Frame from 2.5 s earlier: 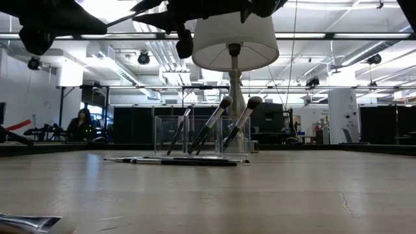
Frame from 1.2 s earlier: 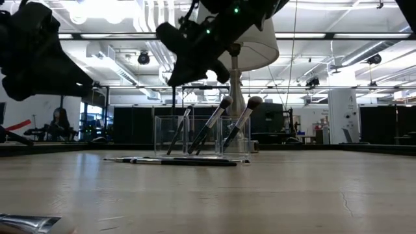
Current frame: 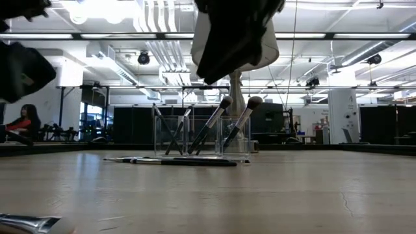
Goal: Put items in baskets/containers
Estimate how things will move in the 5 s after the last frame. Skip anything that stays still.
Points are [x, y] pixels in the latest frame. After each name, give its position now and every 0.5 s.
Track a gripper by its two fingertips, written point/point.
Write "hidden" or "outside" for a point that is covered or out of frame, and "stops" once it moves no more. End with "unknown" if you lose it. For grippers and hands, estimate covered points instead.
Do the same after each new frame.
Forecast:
black brush with tan bristles: [13, 223] [12, 220] [10, 216] [8, 218] [8, 217] [9, 216] [37, 218] [49, 200] [47, 189] [46, 189] [57, 189]
robot's left gripper: [8, 97]/outside outside outside outside outside outside outside outside outside [7, 154]/[7, 154] [92, 174]/[92, 174]
robot's right gripper: [200, 78]/[206, 84] [221, 65]/[228, 76] [220, 43]/[229, 57] [221, 45]/[231, 58] [203, 69]/[215, 82] [166, 67]/[187, 91] [126, 77]/[163, 112] [212, 127]/[215, 134] [235, 130]/[228, 132] [208, 119]/[188, 120] [254, 92]/[230, 97]

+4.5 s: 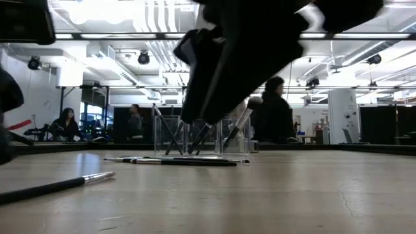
black brush with tan bristles: [46, 189] [57, 189] [63, 190] [68, 190] [73, 190] [73, 190] [73, 190] [73, 190] [74, 188] [75, 199] [83, 197]
robot's left gripper: [7, 154]/[7, 154] [92, 174]/[92, 174] [187, 155]/[187, 155] [62, 53]/[62, 53] outside outside outside outside outside outside [7, 101]/[7, 100]
robot's right gripper: [208, 119]/[188, 120] [254, 92]/[230, 97] [292, 84]/[265, 90] [240, 88]/[223, 93] [224, 104]/[205, 108] [185, 113]/[169, 115] [188, 119]/[173, 121] [179, 116]/[166, 119] [177, 114]/[153, 115] [148, 128]/[134, 129] [186, 142]/[165, 146]

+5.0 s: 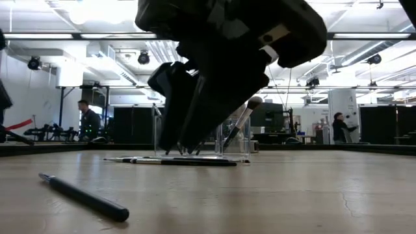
black brush with tan bristles: [83, 197] [75, 199] [75, 199] [75, 191] [75, 180] [77, 181] [79, 185] [79, 188] [78, 188] [76, 186] [74, 183]
robot's left gripper: [7, 101]/[7, 100] [37, 129]/[37, 122] [39, 152]/[40, 147] [42, 171]/[43, 166] [40, 173]/[41, 168] [43, 172]/[45, 168] [43, 176]/[44, 172] [42, 179]/[43, 176] [44, 178]/[45, 175] [37, 179]/[38, 175] [40, 171]/[40, 166]
robot's right gripper: [186, 142]/[165, 146] [205, 154]/[190, 160] [183, 134]/[176, 141] [183, 137]/[176, 143] [192, 131]/[184, 143] [164, 103]/[183, 124] [129, 114]/[174, 137] [82, 117]/[139, 130] [68, 158]/[130, 159] [84, 218]/[142, 203] [122, 223]/[128, 220]

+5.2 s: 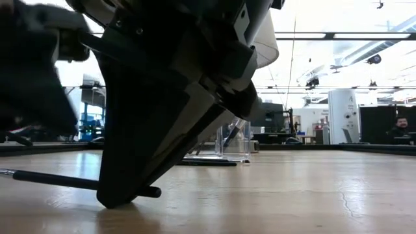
black brush with tan bristles: [73, 183] [117, 122] [161, 61] [197, 12] [195, 10] [193, 8] [190, 6] [188, 7] [186, 9] [187, 14] [181, 58]
robot's left gripper: [71, 128]/[72, 122] [88, 53]/[89, 44] outside [140, 16]/outside [180, 11]/outside [184, 6]/outside [186, 15]/outside [191, 12]/[193, 4] [187, 13]/[189, 7] [187, 11]/[187, 9] [185, 27]/[185, 26]
robot's right gripper: [124, 225]/[127, 223] [153, 142]/[156, 142] [218, 12]/[219, 13] [198, 24]/[199, 24] [194, 20]/[195, 20] [193, 15]/[194, 16] [192, 15]/[193, 16] [191, 18]/[193, 19] [192, 21]/[193, 22] [191, 26]/[193, 26] [212, 32]/[229, 34]

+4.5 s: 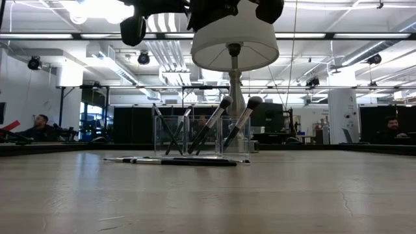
black brush with tan bristles: [187, 14] [181, 58] [178, 91] [178, 116] [175, 129] stops
black brush with tapered gray tip: [183, 162] [183, 162] [183, 162] [183, 162] [183, 162] [183, 162] [183, 162] [179, 163] [177, 168] [177, 175] [182, 181]
long brush with fine reddish tip: [162, 161] [162, 161] [162, 161] [162, 161] [162, 161] [162, 161] [162, 161] [151, 162] [134, 169] [118, 178] [108, 186]
black brush with rounded brown tip: [174, 160] [174, 160] [174, 160] [174, 160] [174, 160] [174, 160] [174, 160] [175, 160] [181, 162] [191, 166] [197, 168]
black eyebrow comb brush: [169, 159] [169, 159] [169, 159] [169, 159] [169, 159] [169, 159] [169, 159] [165, 159] [161, 162] [158, 164] [155, 164]
robot's left gripper: [187, 11]/[187, 9] [185, 27]/[185, 26] [182, 67]/[182, 67] [182, 93]/[183, 92] [179, 87]/[185, 83] [124, 92]/[127, 88] [134, 133]/[139, 131] [144, 157]/[148, 157] [156, 161]/[159, 160] [147, 160]/[150, 159] [137, 164]/[141, 163]
robot's right gripper: [191, 26]/[193, 26] [212, 32]/[229, 34] [275, 52]/[287, 53] [274, 63]/[285, 66] [267, 70]/[279, 74] [223, 103]/[231, 107] [232, 90]/[237, 93] [244, 99]/[248, 100] [253, 110]/[258, 112] [279, 160]/[276, 161] [252, 189]/[244, 181]

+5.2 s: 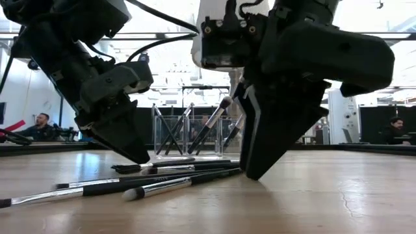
black brush with tapered gray tip: [185, 183] [188, 182] [189, 182] [189, 182] [207, 181] [229, 182] [236, 188] [239, 196] [238, 198] [232, 197] [209, 188]
robot's left gripper: [138, 164]/[141, 163] [138, 163]/[142, 162] [139, 163]/[143, 161] [140, 163]/[144, 161] [140, 162]/[144, 161] [143, 130]/[147, 126] [115, 107]/[118, 101] [90, 129]/[92, 122] [108, 98]/[100, 86] [125, 123]/[94, 109] [140, 159]/[123, 162]
robot's right gripper: [251, 177]/[245, 170] [243, 147]/[231, 143] [219, 158]/[206, 154] [204, 190]/[190, 183] [215, 203]/[211, 201] [225, 191]/[225, 191] [206, 164]/[206, 164] [329, 159]/[320, 160] [286, 169]/[267, 164] [326, 176]/[305, 169] [344, 174]/[322, 166]

